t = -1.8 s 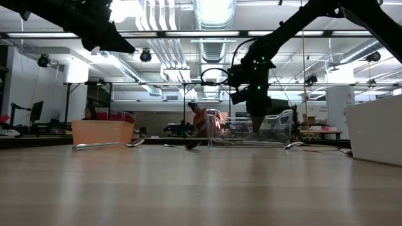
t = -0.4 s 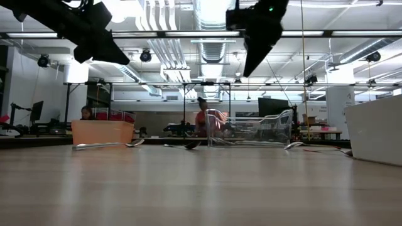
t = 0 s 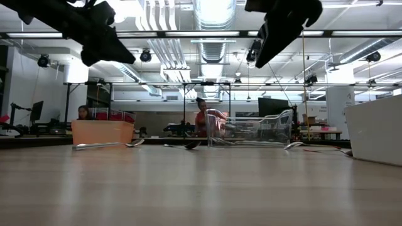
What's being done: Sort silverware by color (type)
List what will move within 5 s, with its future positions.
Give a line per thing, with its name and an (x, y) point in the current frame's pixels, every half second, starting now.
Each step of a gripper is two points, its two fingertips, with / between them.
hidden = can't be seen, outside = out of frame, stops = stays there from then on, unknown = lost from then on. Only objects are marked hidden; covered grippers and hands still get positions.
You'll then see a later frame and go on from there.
robot's left gripper: (133, 62)/(134, 61) (149, 83)/(149, 83) (162, 98)/(162, 98) (174, 123)/(173, 124) (176, 132)/(175, 132) (179, 138)/(178, 138) (182, 133)/(181, 136) (187, 130)/(184, 135) (186, 130)/(184, 134) (184, 135)/(181, 138) (184, 146)/(181, 149)
robot's right gripper: (258, 67)/(257, 67) (250, 54)/(250, 54) (248, 49)/(248, 49) stops

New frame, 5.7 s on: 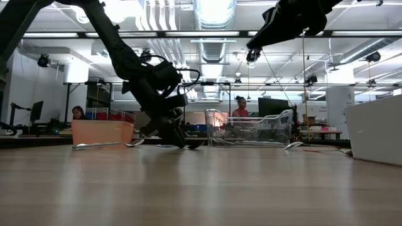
blue metallic spoon: (183, 146) (186, 139) (188, 126) (186, 91) (183, 85) (185, 84) (187, 83) (201, 86) (218, 90) (227, 93) (224, 95)
robot's left gripper: (182, 148)/(181, 149) (182, 148)/(182, 148) (187, 129)/(187, 129) (189, 84)/(189, 84) (188, 84)/(188, 84) (191, 84)/(191, 84) (196, 79)/(196, 79) (197, 78)/(197, 78) (199, 73)/(200, 72) (211, 60)/(212, 56) (215, 46)/(217, 40)
robot's right gripper: (248, 47)/(247, 47) (248, 48)/(248, 48) (247, 46)/(247, 46) (239, 61)/(240, 62) (222, 56)/(226, 61) (210, 64)/(218, 74) (203, 69)/(211, 78) (206, 72)/(208, 74) (211, 70)/(211, 70) (233, 74)/(233, 74) (228, 67)/(228, 67)

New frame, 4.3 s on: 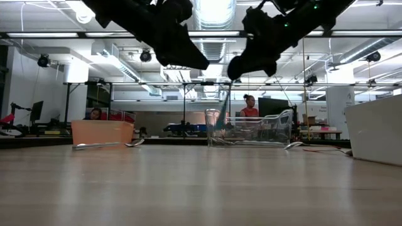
blue metallic spoon: (228, 93) (225, 94) (222, 95) (218, 95) (217, 94) (216, 93) (216, 90) (215, 85) (202, 65) (197, 43) (197, 43)
robot's left gripper: (206, 67)/(207, 65) (214, 54)/(216, 48) (216, 42)/(218, 36) (206, 65)/(206, 61) (198, 72)/(199, 66) (221, 83)/(223, 78) (219, 81)/(219, 80) (219, 75)/(219, 75) (204, 56)/(204, 56) (198, 33)/(198, 33) (197, 33)/(197, 33)
robot's right gripper: (229, 73)/(230, 73) (232, 72)/(232, 72) (218, 73)/(218, 73) (208, 75)/(208, 76) (207, 70)/(207, 70) (206, 69)/(206, 69) (207, 69)/(207, 69) (205, 57)/(207, 61) (221, 26)/(223, 31) (209, 38)/(214, 41) (192, 49)/(199, 50)

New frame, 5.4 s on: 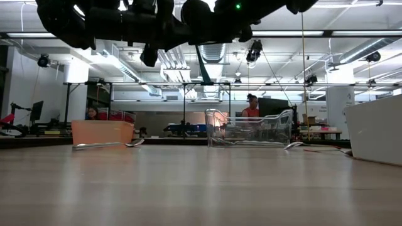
blue metallic spoon: (197, 43) (198, 43) (202, 41) (218, 47) (245, 58) (288, 56) (334, 56) (381, 68) (393, 85) hidden hidden
robot's left gripper: (197, 34)/(197, 34) (197, 33)/(197, 33) (197, 33)/(199, 29) (182, 35)/(187, 30) (173, 39)/(177, 36) stops
robot's right gripper: (190, 43)/(196, 43) (193, 45)/(193, 45) (201, 46)/(201, 46) (215, 49)/(215, 49) (238, 61)/(238, 61) (280, 60)/(280, 60) (325, 61)/(326, 61) (388, 71)/(388, 71) outside outside outside

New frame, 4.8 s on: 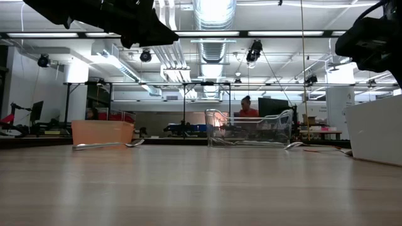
robot's left gripper: (173, 41)/(177, 38) (172, 42)/(177, 39) (172, 42)/(177, 39) (172, 42)/(177, 39) (172, 42)/(177, 39) (172, 42)/(177, 39) (172, 42)/(177, 39) (172, 42)/(177, 39) (172, 42)/(177, 39) (167, 61)/(171, 57) (135, 88)/(138, 85)
robot's right gripper: outside outside outside outside outside outside outside outside (382, 65)/(390, 69) (324, 60)/(328, 65) (300, 75)/(303, 79)

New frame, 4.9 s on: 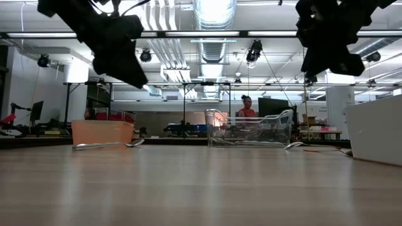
robot's left gripper: (142, 86)/(146, 82) (114, 97)/(118, 94) (83, 113)/(88, 113) (82, 131)/(86, 135) (85, 134)/(90, 140) (80, 138)/(85, 144) (83, 139)/(88, 145) (86, 142)/(90, 146) (89, 145)/(91, 147) (84, 130)/(86, 133) (87, 142)/(88, 145)
robot's right gripper: (303, 72)/(306, 76) (279, 68)/(281, 71) (261, 50)/(262, 52) (261, 55)/(263, 57) (265, 65)/(266, 67) stops

